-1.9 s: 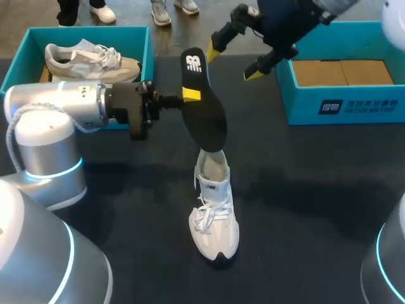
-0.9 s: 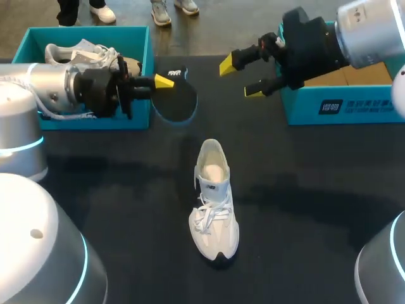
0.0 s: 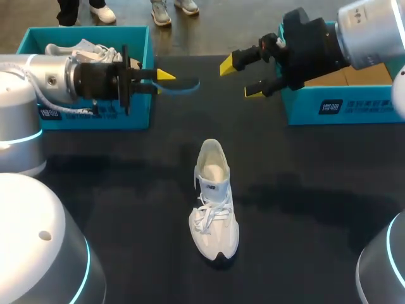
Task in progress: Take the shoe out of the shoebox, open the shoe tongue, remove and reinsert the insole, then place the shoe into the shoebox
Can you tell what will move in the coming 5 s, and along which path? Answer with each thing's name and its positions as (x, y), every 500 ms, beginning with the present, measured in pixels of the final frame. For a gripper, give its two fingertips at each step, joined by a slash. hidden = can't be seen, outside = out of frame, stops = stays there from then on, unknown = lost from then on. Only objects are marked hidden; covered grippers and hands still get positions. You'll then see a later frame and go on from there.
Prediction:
black and blue insole: (177, 85) (171, 67) (173, 62) (176, 68) (180, 74) (183, 83) (187, 100) (189, 106) stops
robot's left gripper: (175, 80)/(175, 83) (170, 67)/(170, 69) (173, 64)/(172, 66) (172, 63)/(172, 64) (178, 66)/(177, 66) (181, 76)/(181, 75) (185, 91)/(185, 90) (189, 96)/(188, 94) stops
robot's right gripper: (221, 72)/(244, 91) (221, 73)/(244, 92) (230, 73)/(247, 93) (239, 80)/(252, 100) (239, 81)/(253, 100) (240, 81)/(253, 101) (240, 81)/(253, 101) (239, 83)/(254, 100) (229, 62)/(257, 78) (211, 50)/(248, 60) (183, 53)/(227, 56)

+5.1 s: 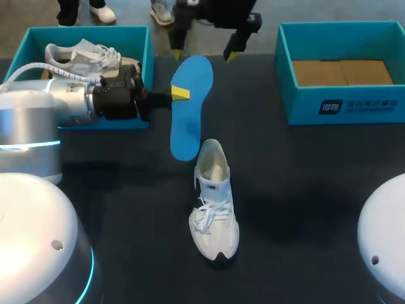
black and blue insole: (189, 106) (189, 106) (189, 107) (189, 107) (189, 107) (189, 107) (189, 107) (189, 105) (183, 92) (180, 78) (177, 75)
robot's left gripper: (189, 96)/(189, 94) (189, 96)/(189, 94) (189, 96)/(189, 94) (189, 96)/(188, 94) (189, 96)/(188, 94) (189, 96)/(188, 94) (189, 96)/(188, 94) (189, 95)/(189, 93) (182, 90)/(182, 90) (183, 84)/(183, 85) (179, 84)/(179, 85)
robot's right gripper: (179, 56)/(223, 58) (164, 61)/(210, 58) (156, 60)/(202, 61) (182, 65)/(224, 77) (201, 67)/(235, 85) (214, 75)/(238, 98) (222, 78)/(234, 102) (227, 83)/(229, 107) stops

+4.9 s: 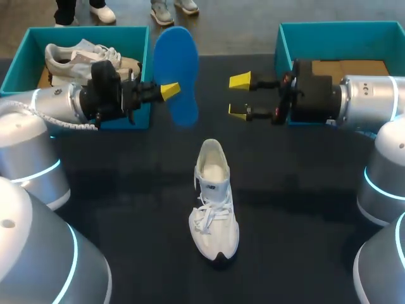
black and blue insole: (177, 74) (178, 81) (177, 90) (181, 96) (183, 99) stops
robot's left gripper: (178, 83)/(178, 84) (179, 85)/(180, 87) (178, 86)/(178, 88) (181, 90)/(181, 92) (184, 98)/(184, 99) (184, 100)/(184, 101) (185, 99)/(185, 100) (182, 96)/(182, 97) stops
robot's right gripper: (229, 84)/(229, 108) (229, 84)/(229, 107) (229, 84)/(229, 107) (229, 84)/(229, 107) (213, 95)/(219, 117) (203, 102)/(212, 120) (200, 103)/(209, 119) (199, 101)/(206, 116) (198, 101)/(205, 116) (184, 99)/(194, 113) (181, 104)/(186, 110)

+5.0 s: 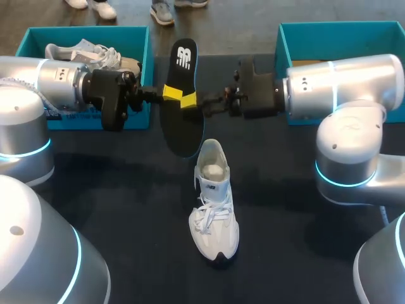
black and blue insole: (182, 100) (182, 100) (183, 100) (184, 100) (185, 101) (188, 98) (194, 99) (197, 104) (204, 106) (208, 108) (208, 110)
robot's left gripper: (181, 96)/(182, 97) (182, 96)/(182, 98) (182, 96)/(183, 97) (183, 96)/(184, 97) (184, 97)/(184, 98) (180, 94)/(181, 104) (157, 104)/(155, 125) (150, 110)/(143, 134) (151, 110)/(143, 135) (161, 118)/(148, 148) (161, 125)/(144, 156)
robot's right gripper: (181, 104)/(186, 110) (179, 106)/(184, 110) (183, 109)/(185, 112) (184, 111)/(186, 113) (184, 112)/(185, 112) (187, 110)/(187, 110) (194, 112)/(195, 112) (196, 117)/(197, 117) (199, 118)/(199, 118) (213, 126)/(213, 126) (210, 126)/(211, 126)

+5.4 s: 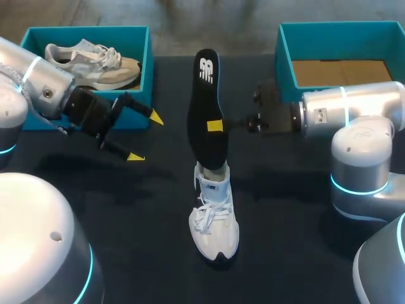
black and blue insole: (207, 111) (207, 110) (206, 108) (207, 107) (208, 107) (208, 107) (210, 105) (213, 105) (215, 108) (217, 111) (218, 114)
robot's left gripper: (161, 125)/(145, 156) (167, 127)/(151, 157) (172, 131)/(155, 158) (176, 132)/(160, 158) (176, 132)/(160, 158) (176, 132)/(160, 158) (173, 136)/(158, 161) (181, 137)/(164, 160) (188, 140)/(170, 162) (189, 139)/(171, 161) (192, 141)/(175, 163)
robot's right gripper: (208, 127)/(208, 127) (206, 126)/(207, 126) (206, 126)/(206, 126) (208, 125)/(208, 124) (208, 125)/(209, 124) (208, 125)/(209, 124) (210, 122)/(211, 122) (213, 123)/(213, 123) (215, 126)/(215, 125) (217, 127)/(217, 127) (217, 130)/(218, 130)

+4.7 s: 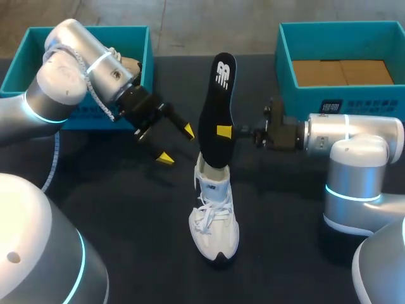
black and blue insole: (218, 113) (218, 115) (215, 117) (211, 116) (206, 115) (209, 116) (212, 117) (213, 120) (213, 122) stops
robot's right gripper: (217, 130)/(217, 129) (217, 132)/(217, 131) (215, 133)/(215, 132) (211, 130)/(211, 130) (206, 131)/(206, 130) (208, 132)/(209, 132) (211, 133)/(211, 133) (212, 135)/(212, 135) (212, 138)/(212, 137) stops

